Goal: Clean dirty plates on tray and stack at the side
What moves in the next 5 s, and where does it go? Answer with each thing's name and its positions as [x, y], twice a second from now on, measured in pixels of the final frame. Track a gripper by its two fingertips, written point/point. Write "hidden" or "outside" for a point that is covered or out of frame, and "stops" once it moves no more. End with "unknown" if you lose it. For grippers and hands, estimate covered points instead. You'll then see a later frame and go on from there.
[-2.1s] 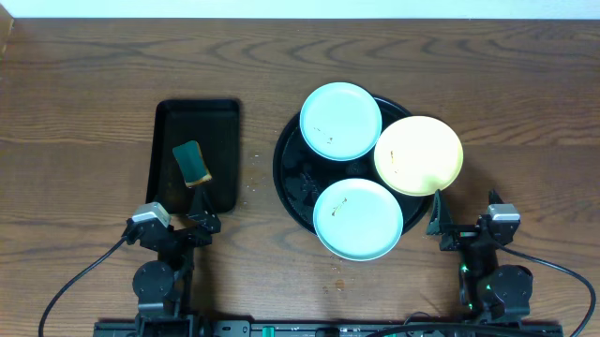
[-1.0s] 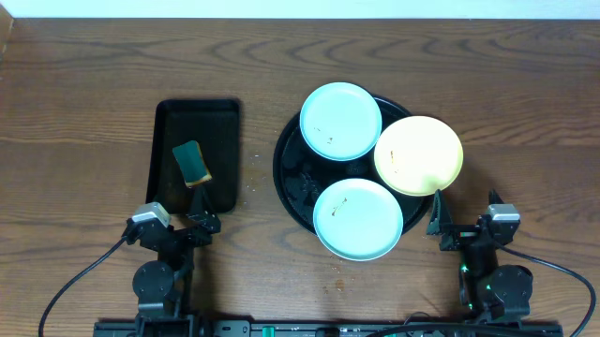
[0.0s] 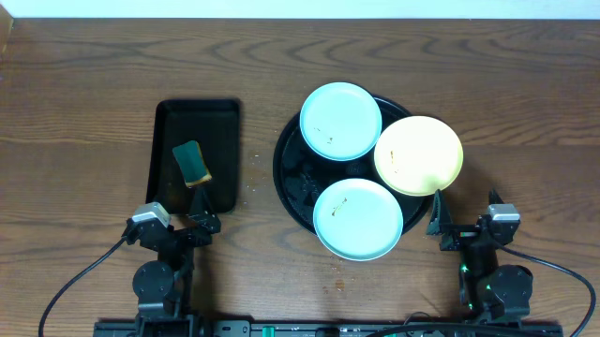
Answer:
light green plate: [358, 219] [358, 219] [358, 219] [358, 219] [358, 219] [359, 219] [360, 220] [356, 203] stops
robot's left gripper: [163, 197]/[202, 188] [163, 197]/[202, 188] [162, 195]/[201, 186] [134, 170]/[185, 157] [146, 146]/[199, 131] [160, 151]/[208, 136] [160, 156]/[208, 141] [155, 157]/[204, 141] [172, 177]/[210, 160] [196, 182]/[208, 177] [188, 163]/[219, 152]
robot's right gripper: [439, 191]/[488, 192] [439, 191]/[489, 192] [436, 192]/[484, 192] [443, 161]/[499, 163] [420, 187]/[452, 191] [397, 236]/[412, 242] [397, 234]/[404, 238] [400, 192]/[400, 192] stops

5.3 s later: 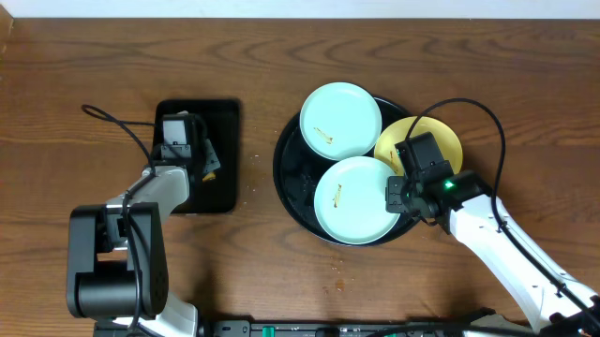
green and yellow sponge: [199, 161] [199, 160] [199, 160] [199, 160] [199, 161] [199, 161] [199, 160] [188, 132] [182, 112] [190, 119] [199, 127]
light green plate: [358, 200] [358, 202] [359, 206] [358, 208] [355, 210] [352, 211] [350, 211] [350, 205] [349, 200] [345, 202] [341, 204]
robot's left gripper: [195, 160]/[208, 155] [192, 144]/[206, 139] [186, 157]/[216, 148] [189, 171]/[214, 164] [189, 172]/[214, 165] [188, 166]/[215, 158] [195, 158]/[209, 154] [183, 113]/[185, 112] [174, 94]/[176, 94] [172, 88]/[175, 88] [191, 106]/[193, 106]
robot's right gripper: [400, 194]/[400, 194] [400, 195]/[400, 195] [401, 197]/[401, 197] [400, 205]/[400, 205] [393, 217]/[398, 217] [392, 210]/[392, 210] [392, 212]/[392, 212] [386, 197]/[386, 197] [392, 174]/[392, 174] [387, 178]/[387, 178] [382, 187]/[382, 187]

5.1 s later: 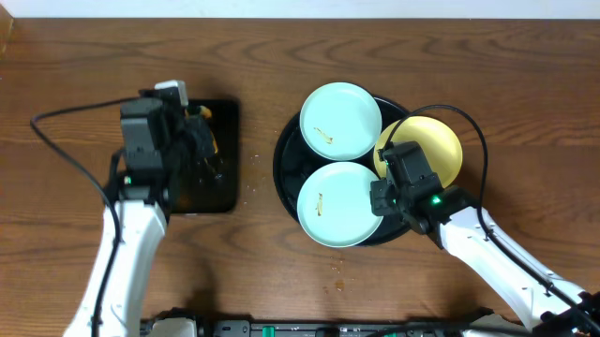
green and yellow sponge: [201, 129] [255, 148] [310, 176] [322, 184] [323, 187] [334, 194] [322, 176] [265, 152] [214, 162] [210, 168] [208, 170]
light green plate: [340, 204] [343, 202] [346, 198] [347, 198] [347, 198] [347, 198] [346, 198] [348, 191] [350, 176] [369, 172] [385, 182]
robot's left gripper: [201, 118]/[204, 118] [283, 132]/[285, 132] [321, 173]/[323, 173] [338, 178]/[339, 179] [335, 180]/[337, 181] [347, 191]/[348, 192] [360, 169]/[362, 169] [224, 148]/[226, 148] [215, 154]/[217, 153] [196, 160]/[227, 155] [191, 164]/[223, 159]
robot's right gripper: [381, 188]/[381, 188] [380, 196]/[380, 196] [388, 190]/[388, 190] [388, 190]/[388, 190] [388, 191]/[388, 191] [388, 192]/[388, 192] [388, 192]/[388, 192] [383, 196]/[391, 196] [388, 168]/[388, 168] [414, 143]/[416, 143] [436, 162]/[450, 161]

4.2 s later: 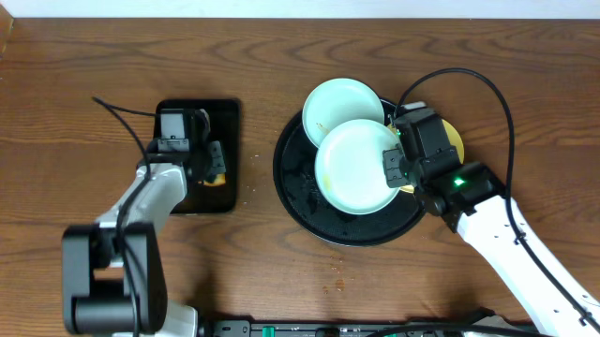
light green plate: [360, 167] [376, 176] [385, 182] [383, 175] [379, 165] hidden [487, 107] [512, 132] stops
robot's left gripper: [212, 159]/[220, 157] [192, 161]/[224, 156] [191, 164]/[223, 159] [191, 165]/[223, 159] [191, 166]/[223, 160] [190, 166]/[224, 160] [190, 166]/[224, 160] [190, 166]/[224, 160] [190, 166]/[224, 160] [201, 164]/[218, 162] [200, 165]/[220, 161]
robot's right gripper: [403, 151]/[403, 151] [407, 157]/[432, 150] [424, 164]/[438, 164] [422, 169]/[422, 169] [403, 135]/[403, 135] [378, 143]/[378, 143] [543, 115]/[543, 115] [557, 145]/[558, 145] [533, 124]/[549, 137] [452, 164]/[472, 170] [437, 165]/[457, 169]

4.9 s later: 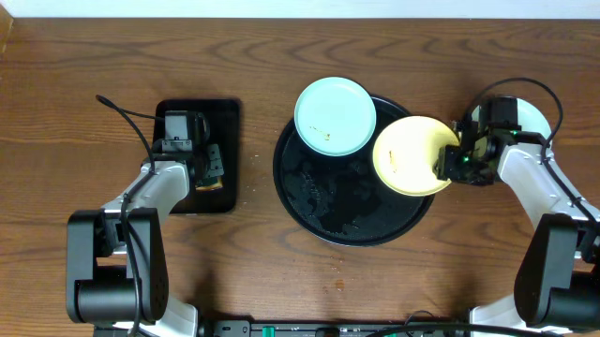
green and yellow sponge: [208, 170] [208, 170] [208, 170] [208, 170] [208, 170] [208, 170] [208, 169] [197, 143] [185, 117] [181, 112] [184, 119]
yellow plate: [416, 155] [413, 160] [401, 172] [387, 183] [384, 183] [381, 185] stops
robot's left gripper: [200, 165]/[219, 161] [200, 164]/[220, 161] [200, 164]/[220, 161] [200, 165]/[220, 162] [200, 165]/[220, 162] [200, 166]/[220, 163] [201, 165]/[220, 162] [203, 143]/[205, 143] [178, 105]/[181, 104] [178, 105]/[180, 104] [174, 112]/[177, 111]
robot's right gripper: [435, 169]/[456, 173] [447, 159]/[460, 161] [437, 183]/[437, 183] [422, 177]/[432, 178] [423, 179]/[423, 179] [419, 187]/[419, 187] stops

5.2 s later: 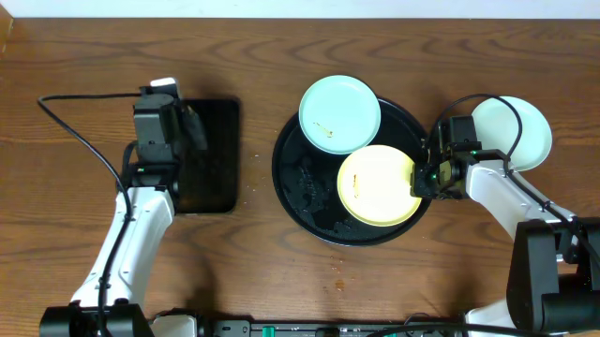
green and yellow sponge: [186, 123] [246, 143] [306, 163] [354, 180] [354, 179] [360, 180] [362, 180] [356, 150] [349, 119] [244, 135] [222, 144]
yellow plate: [380, 185] [379, 185] [378, 185] [378, 185] [378, 185] [378, 185] [378, 185] [378, 185] [379, 184] [379, 183] [386, 169]
robot's left gripper: [183, 118]/[185, 118] [256, 120]/[258, 120] [363, 164]/[365, 165] [365, 169]/[367, 170] [365, 171]/[367, 172] [371, 173]/[373, 173] [378, 182]/[380, 183] [391, 190]/[393, 190] [349, 102]/[351, 102] [249, 124]/[251, 124] [224, 132]/[226, 131]
robot's right gripper: [418, 186]/[418, 186] [417, 185]/[417, 185] [417, 185]/[417, 185] [417, 185]/[417, 185] [417, 185]/[417, 185] [417, 185]/[417, 185] [417, 185]/[417, 185] [417, 185]/[417, 185] [405, 184]/[420, 186] [413, 182]/[417, 182] [429, 157]/[429, 157]

